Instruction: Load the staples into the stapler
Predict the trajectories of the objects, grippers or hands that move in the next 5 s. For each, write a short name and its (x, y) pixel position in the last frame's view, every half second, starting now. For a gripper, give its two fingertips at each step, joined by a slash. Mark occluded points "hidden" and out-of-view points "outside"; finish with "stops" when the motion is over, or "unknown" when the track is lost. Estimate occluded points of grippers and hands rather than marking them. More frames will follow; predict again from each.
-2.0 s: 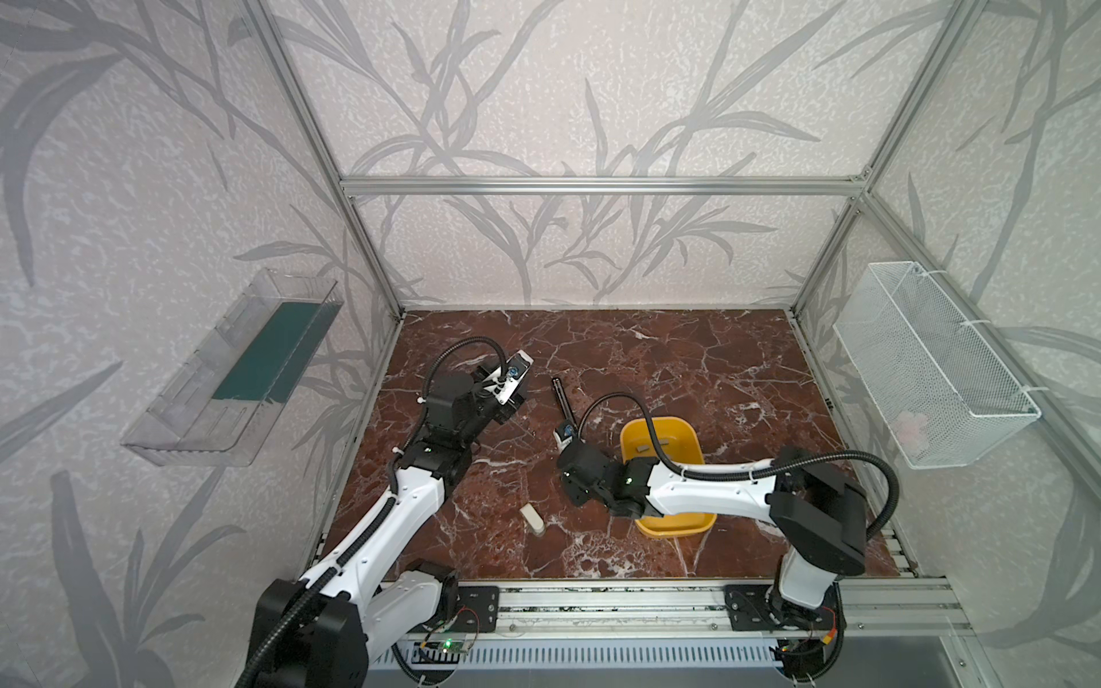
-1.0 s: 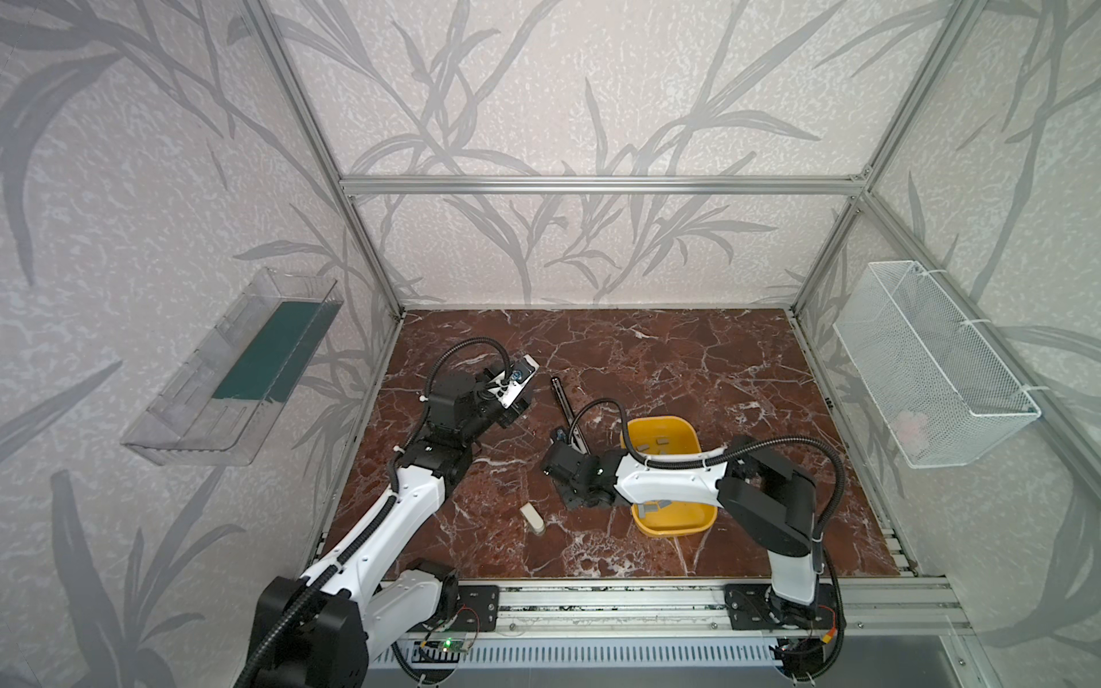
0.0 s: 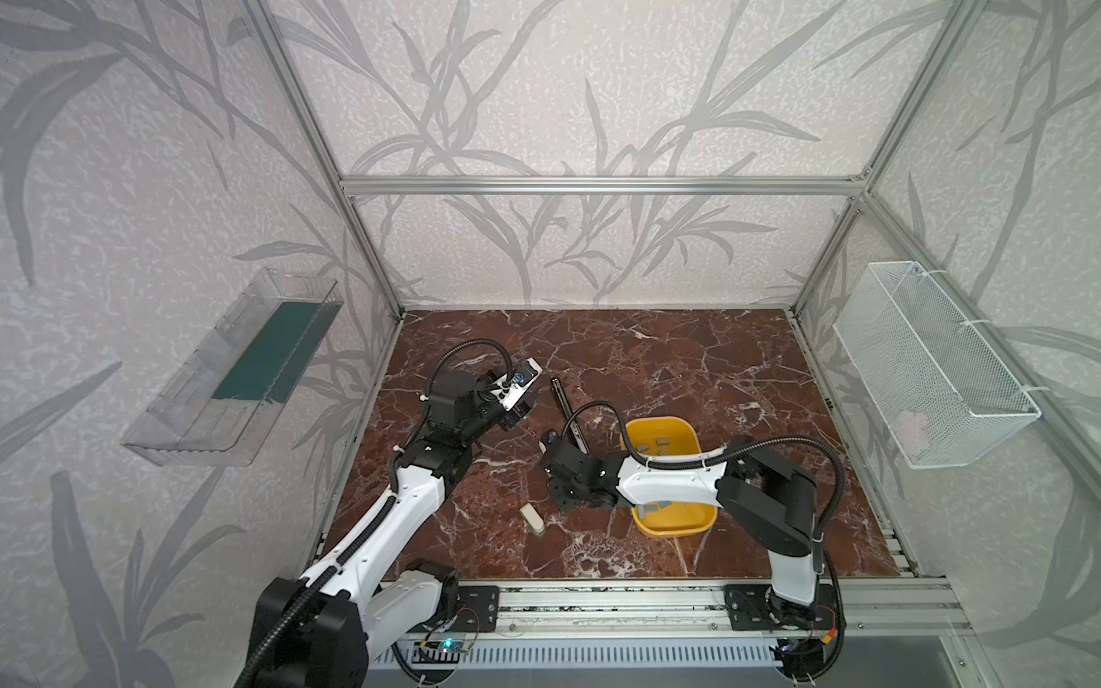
robot's left gripper: (520, 366)/(538, 387) (521, 367)/(538, 388) (530, 379)/(541, 401) (551, 492)/(543, 515) (541, 522)/(526, 543) (546, 521)/(530, 543) (549, 522)/(535, 540) (549, 524)/(537, 539) (545, 526)/(539, 535) (552, 492)/(548, 501) (564, 421)/(564, 430)
robot's right gripper: (551, 489)/(565, 479) (557, 494)/(579, 478) (584, 463)/(613, 441) (597, 450)/(628, 431) (595, 452)/(625, 432) (592, 460)/(621, 440) (591, 459)/(621, 439) (590, 461)/(620, 440) (590, 461)/(620, 440) (600, 449)/(630, 431) (626, 435)/(658, 423)

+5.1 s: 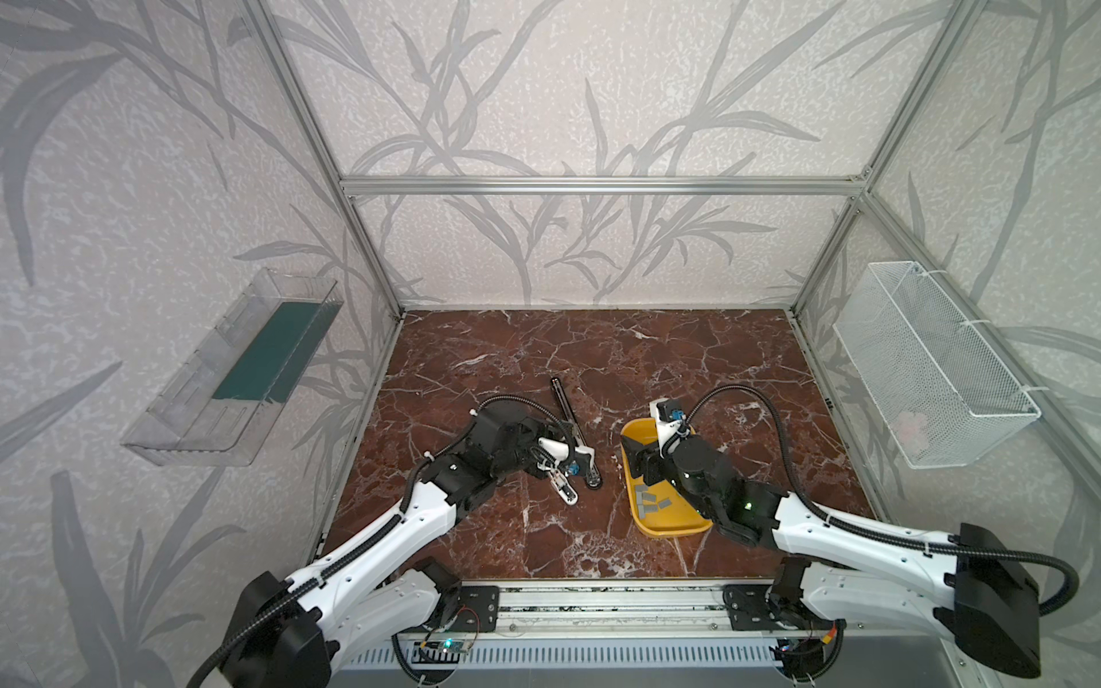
robot's left gripper: (571, 427)/(571, 436) (580, 436)/(579, 445) (589, 451)/(586, 460) (590, 458)/(588, 467) (592, 459)/(590, 469) (595, 460)/(594, 470) (593, 449)/(592, 460) (593, 454)/(592, 464) (591, 447)/(590, 457) stops
robot's right gripper: (621, 437)/(653, 424) (610, 443)/(639, 428) (592, 461)/(616, 443) (587, 461)/(610, 446) (591, 458)/(604, 451) (593, 458)/(606, 451) (603, 448)/(607, 445) (593, 454)/(593, 454) (590, 454)/(590, 453) (584, 456)/(586, 453) (605, 450)/(627, 428)

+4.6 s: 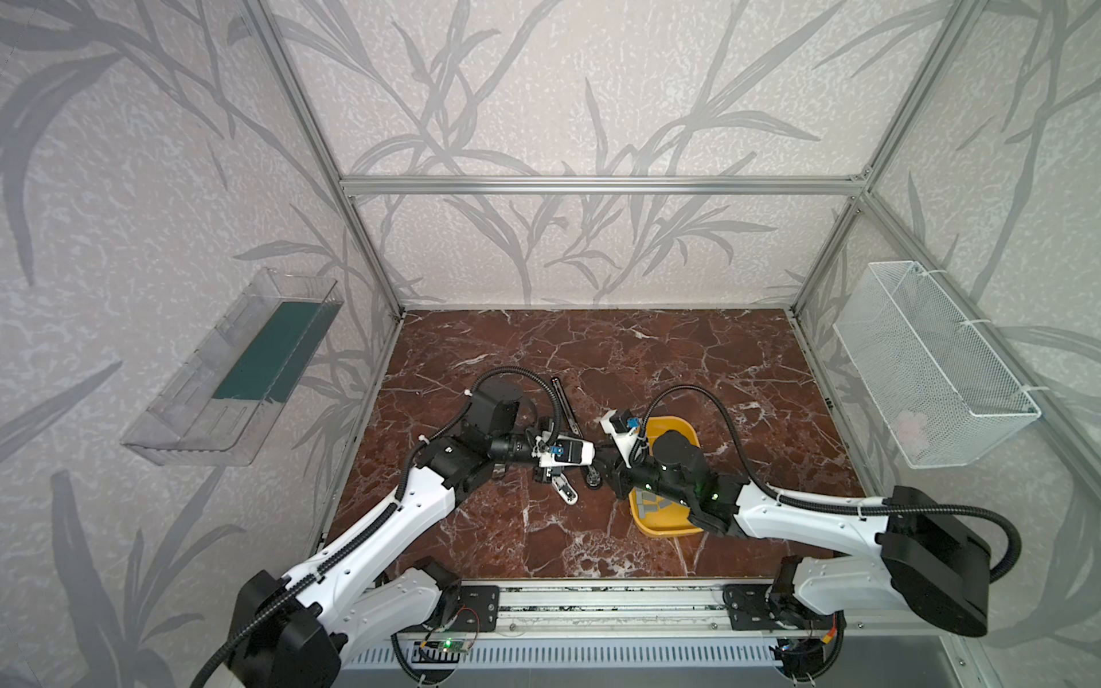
small beige stapler: hidden hidden (590, 461) (592, 458) (594, 458) (594, 456) (575, 453) (551, 476) (530, 496) stops
robot's left gripper: (599, 450)/(598, 461) (598, 445)/(598, 456) (601, 460)/(599, 471) (604, 456)/(602, 467) (606, 457)/(604, 468) (605, 456)/(603, 467) (580, 401)/(588, 436) (484, 345)/(514, 362) stops
robot's right gripper: (584, 456)/(590, 449) (605, 454)/(629, 427) (593, 472)/(616, 431) (581, 495)/(596, 453) (581, 474)/(587, 457) (580, 474)/(584, 461) (570, 467)/(577, 457) (549, 499)/(558, 491) (527, 514)/(536, 507) (535, 510)/(544, 503) (535, 511)/(557, 492)

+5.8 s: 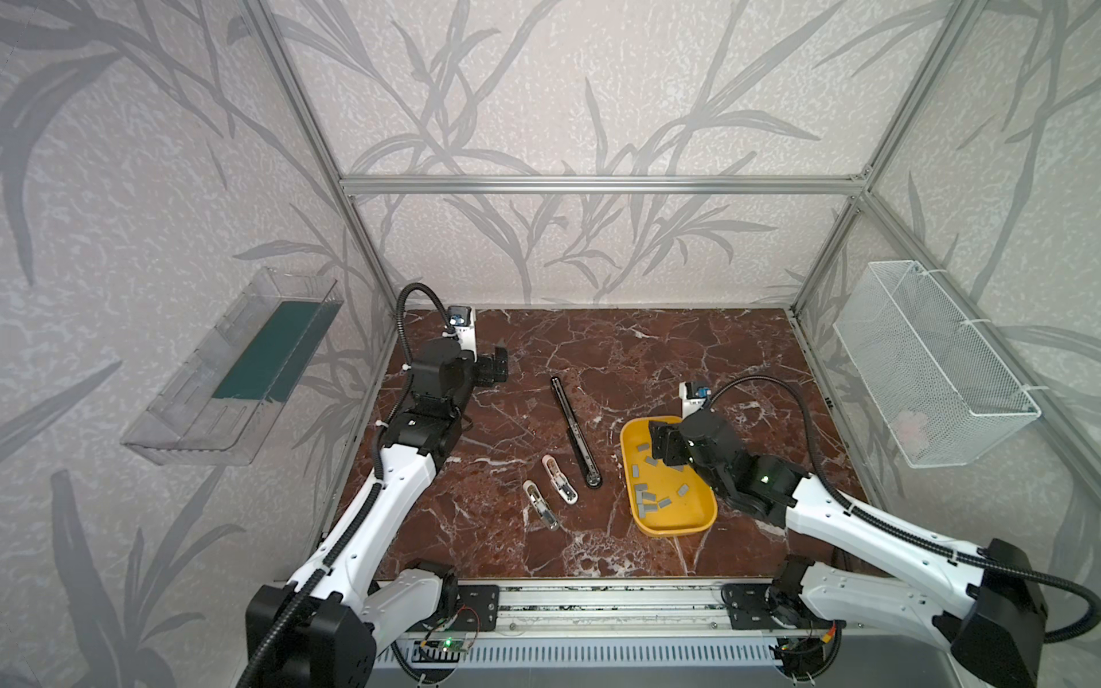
robot's left gripper: (456, 336)/(503, 341) (480, 341)/(523, 346) (488, 345)/(529, 347) (491, 354)/(531, 354) (491, 354)/(531, 354) (491, 350)/(531, 350) (492, 350)/(532, 350) (493, 350)/(533, 350) (496, 356)/(534, 350) (469, 377)/(513, 374) (465, 449)/(507, 450)
robot's right gripper: (650, 424)/(683, 422) (641, 448)/(662, 445) (629, 447)/(648, 447) (629, 448)/(649, 449) (624, 439)/(641, 440) (636, 445)/(648, 444) (638, 444)/(647, 443) (637, 441)/(645, 440) (638, 440)/(642, 439) (650, 438)/(655, 438) (616, 454)/(620, 452)

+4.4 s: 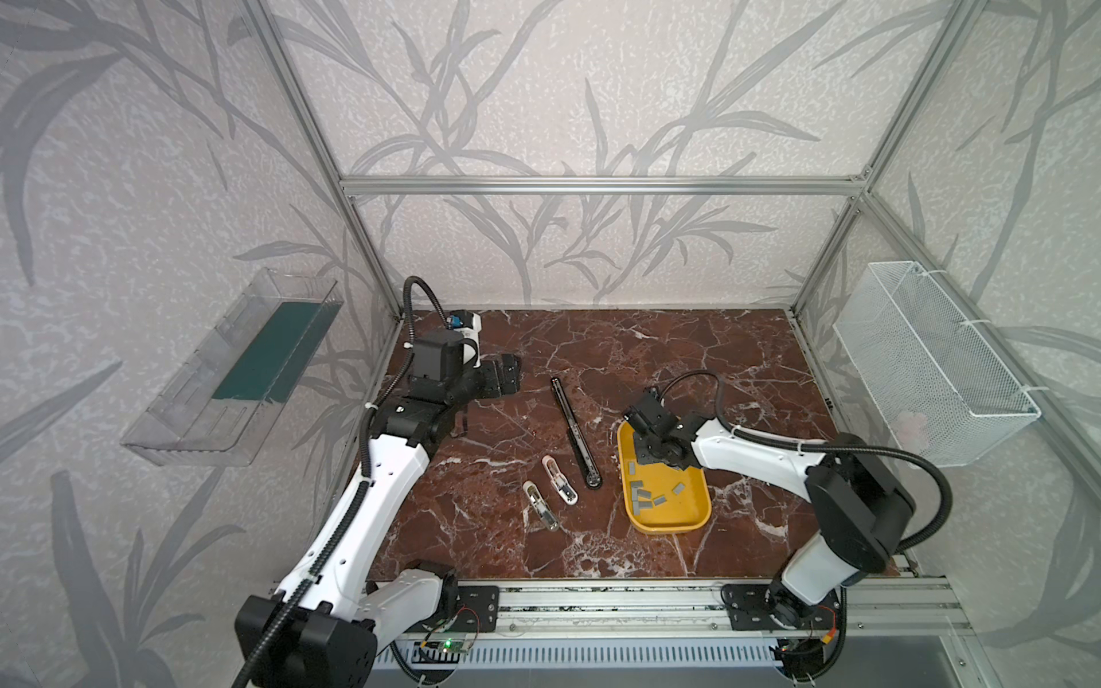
robot's left gripper: (475, 364)/(519, 361) (464, 450)/(506, 450) stops
robot's right gripper: (650, 443)/(654, 443) (632, 444)/(635, 443) (573, 491)/(576, 488) (550, 499)/(554, 496) (543, 512)/(546, 509) (541, 501)/(542, 500) (541, 503)/(550, 495) stops

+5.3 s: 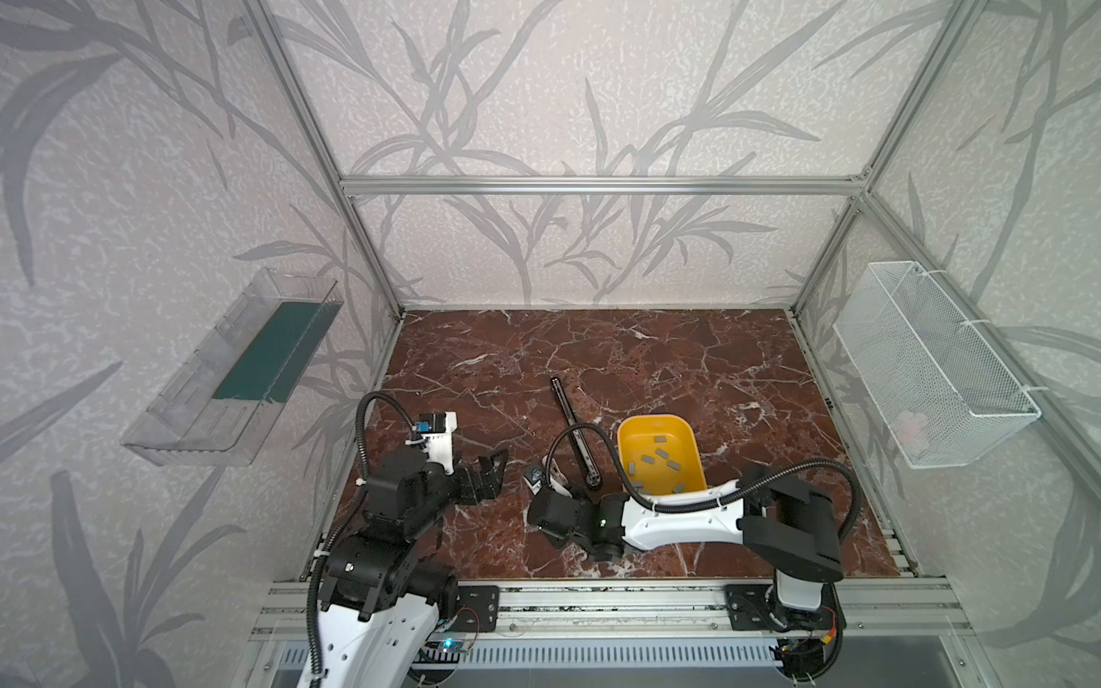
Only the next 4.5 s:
robot's right gripper: (540, 511)/(554, 497) (548, 507)/(557, 499) (554, 509)/(563, 501) (552, 514)/(562, 508) (552, 514)/(559, 511) (555, 518)/(558, 516) (556, 512)/(558, 511) (586, 522)/(588, 521) (593, 510)/(601, 506) (590, 530)/(598, 524)

